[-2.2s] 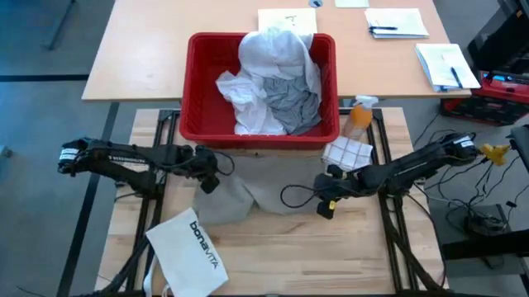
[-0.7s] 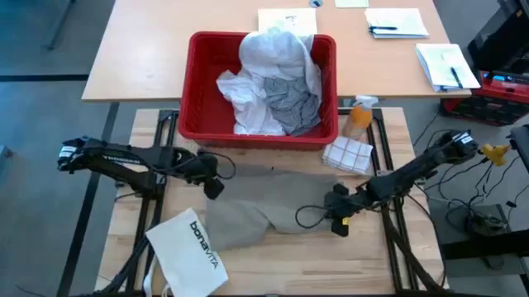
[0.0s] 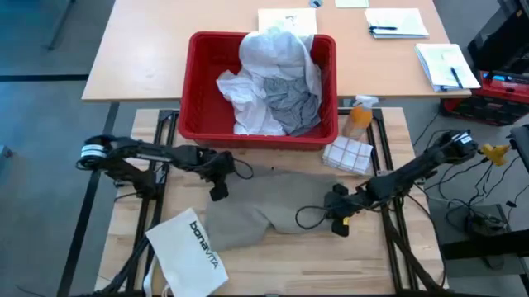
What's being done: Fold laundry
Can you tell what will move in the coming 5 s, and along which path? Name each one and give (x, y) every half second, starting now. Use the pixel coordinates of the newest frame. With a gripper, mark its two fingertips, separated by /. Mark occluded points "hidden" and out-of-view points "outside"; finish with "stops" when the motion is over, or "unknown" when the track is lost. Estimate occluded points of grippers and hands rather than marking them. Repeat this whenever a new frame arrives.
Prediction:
gray shorts: (274, 205) (277, 219) (282, 229) (283, 230) (283, 230) (283, 230) (283, 230) (284, 227) (285, 225) (285, 221) (284, 216)
left gripper: (223, 167)/(220, 181) (224, 180)/(222, 186) (229, 188)/(226, 198) (230, 189)/(226, 201) (230, 189)/(226, 201) (230, 189)/(226, 201) (230, 188)/(226, 200) (232, 185)/(229, 194) (233, 183)/(232, 187) (235, 176)/(234, 180) (237, 169)/(236, 173)
right gripper: (328, 212)/(329, 215) (334, 226)/(336, 229) (331, 229)/(336, 239) (306, 206)/(312, 217) (285, 195)/(290, 208) (281, 192)/(286, 207) (281, 191)/(285, 204) (285, 191)/(288, 200) (289, 192)/(291, 197) (292, 192)/(293, 195) (295, 192)/(296, 195)

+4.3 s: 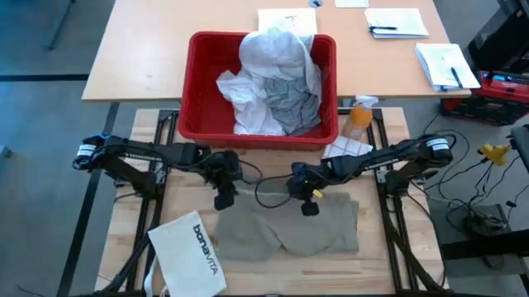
gray shorts: (285, 223) (284, 218) (284, 213) (287, 208) (292, 205) (294, 204) stops
left gripper: (234, 179)/(233, 182) (236, 172)/(235, 175) (239, 166)/(238, 169) (244, 163)/(244, 166) (253, 158)/(253, 162) (256, 154)/(256, 163) (258, 150)/(259, 164) (239, 192)/(232, 209) (248, 227)/(237, 241) (259, 243)/(248, 258) (258, 246)/(253, 261)
right gripper: (291, 192)/(292, 196) (294, 192)/(295, 195) (297, 190)/(297, 193) (300, 181)/(300, 184) (301, 175)/(302, 179) (302, 173)/(304, 179) (303, 171)/(305, 178) (308, 176)/(310, 190) (300, 217)/(306, 231) (281, 225)/(285, 237) (275, 226)/(279, 234)

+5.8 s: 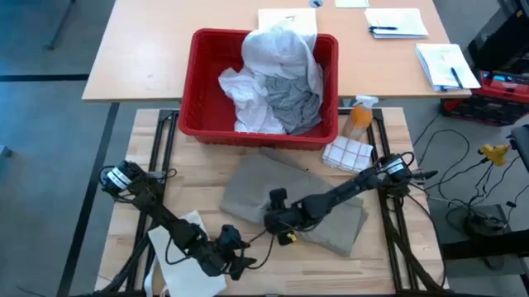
left gripper: (250, 245)/(257, 261) (253, 236)/(261, 250) (262, 219)/(272, 232) (273, 214)/(285, 228) (268, 213)/(280, 223) (265, 211)/(278, 217) (270, 205)/(279, 211) (275, 210)/(279, 212) (271, 213)/(274, 216) (265, 221)/(269, 224) (262, 221)/(271, 226)
right gripper: (272, 223)/(274, 226) (272, 215)/(273, 218) (274, 207)/(276, 210) (275, 205)/(277, 209) (275, 205)/(277, 208) (275, 204)/(277, 207) (275, 203)/(277, 206) (276, 203)/(278, 206) (277, 202)/(279, 207) (279, 199)/(284, 209) (294, 194)/(299, 205)

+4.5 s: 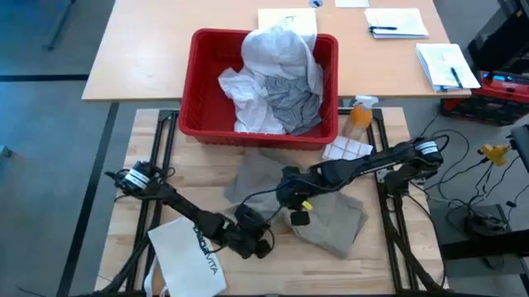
left gripper: (265, 221)/(269, 224) (262, 221)/(271, 226) (260, 221)/(274, 228) (271, 219)/(277, 222) (271, 227)/(275, 230) (267, 238)/(271, 241) (262, 244)/(268, 251) (248, 238)/(258, 252) (239, 228)/(247, 240) (231, 218)/(236, 227) (224, 210)/(227, 217)
right gripper: (279, 199)/(284, 209) (294, 194)/(299, 205) (314, 191)/(317, 201) (324, 196)/(327, 204) (328, 197)/(330, 204) (330, 197)/(332, 204) (331, 197)/(333, 204) (327, 197)/(330, 204) (315, 191)/(317, 199) (297, 181)/(297, 191) (278, 172)/(277, 183)

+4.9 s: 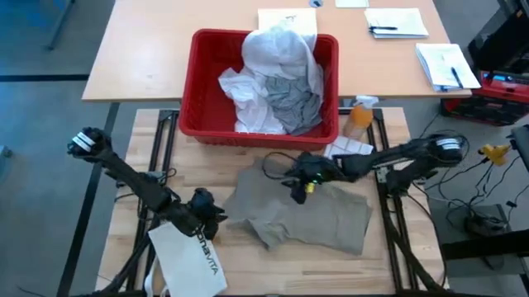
left gripper: (224, 210)/(227, 217) (225, 211)/(227, 217) (225, 211)/(227, 217) (225, 209)/(227, 215) (225, 207)/(227, 213) (225, 207)/(227, 213) (226, 208)/(228, 214) (230, 206)/(232, 213) (234, 204)/(233, 210) (236, 201)/(234, 206) (234, 198)/(233, 202)
right gripper: (283, 173)/(282, 184) (256, 169)/(258, 179) (250, 168)/(252, 175) (255, 167)/(256, 170) (259, 163)/(260, 166) (264, 166)/(265, 170) (274, 165)/(275, 168) stops

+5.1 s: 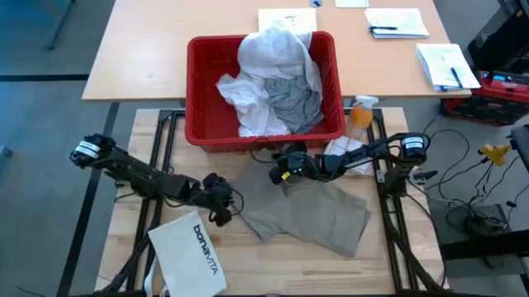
left gripper: (234, 197)/(233, 201) (226, 197)/(226, 200) (234, 196)/(232, 203) (231, 198)/(230, 202) (230, 202)/(229, 205) (228, 206)/(226, 210) stops
right gripper: (274, 162)/(275, 165) (274, 162)/(275, 165) (274, 162)/(275, 165) (274, 162)/(275, 165) (276, 166)/(278, 177) (280, 182)/(279, 193) (280, 177)/(281, 187) (284, 171)/(285, 176) (286, 169)/(287, 174) (271, 169)/(273, 179) (270, 168)/(274, 177)

